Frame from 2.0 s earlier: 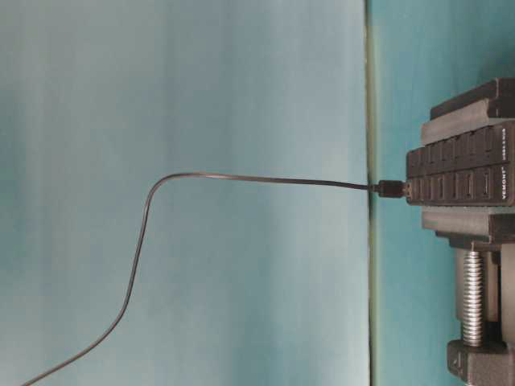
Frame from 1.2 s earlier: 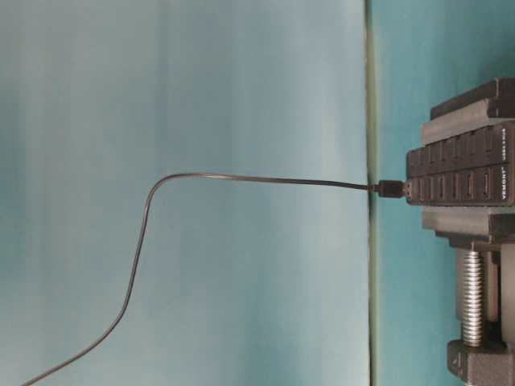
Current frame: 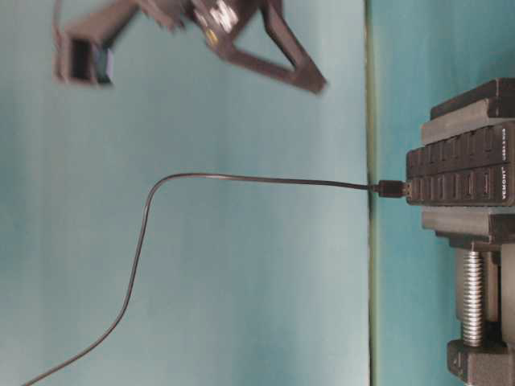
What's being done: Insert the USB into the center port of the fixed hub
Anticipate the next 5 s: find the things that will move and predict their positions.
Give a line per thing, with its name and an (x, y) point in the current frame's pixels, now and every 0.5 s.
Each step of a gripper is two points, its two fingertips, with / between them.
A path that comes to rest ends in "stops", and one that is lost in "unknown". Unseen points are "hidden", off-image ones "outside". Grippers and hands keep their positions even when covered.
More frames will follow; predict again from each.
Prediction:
black USB plug with cable: (394, 189) (394, 189) (394, 189) (394, 189) (394, 189) (393, 189) (393, 190) (393, 190) (352, 180) (350, 182) (384, 188)
black robot gripper: (321, 88)/(323, 85) (353, 136)/(354, 133) (340, 162)/(340, 160) (370, 171)/(366, 169) (388, 183)/(384, 181) (395, 192)/(392, 189) (390, 193)/(388, 190) (384, 194)/(384, 191) (339, 183)/(339, 180) (335, 185)/(335, 182) (368, 191)/(368, 188)

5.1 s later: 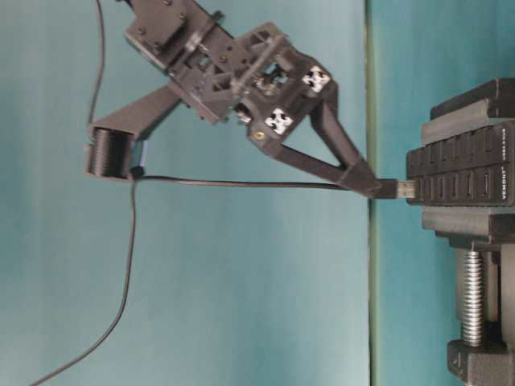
black USB plug with cable: (391, 189) (406, 189) (415, 190) (416, 189) (417, 186) (418, 182) (420, 185) (421, 189) (423, 189) (426, 188) (427, 188)
black robot gripper: (376, 192)/(376, 189) (392, 193)/(392, 190) (402, 194)/(401, 191) (404, 192)/(403, 189) (406, 188)/(405, 184) (408, 183)/(407, 180) (409, 187)/(409, 184) (411, 192)/(410, 189) (415, 194)/(413, 191) (420, 192)/(419, 189) (423, 193)/(421, 190)

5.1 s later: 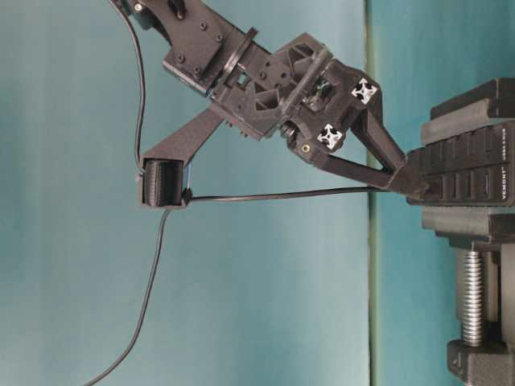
black robot gripper: (423, 193)/(422, 190) (424, 193)/(422, 190) (435, 187)/(421, 179) (434, 179)/(424, 173) (433, 171)/(426, 167) (395, 162)/(398, 157) (375, 144)/(381, 136) (354, 127)/(362, 119) (348, 124)/(359, 116) (341, 119)/(351, 111) (339, 117)/(349, 108)

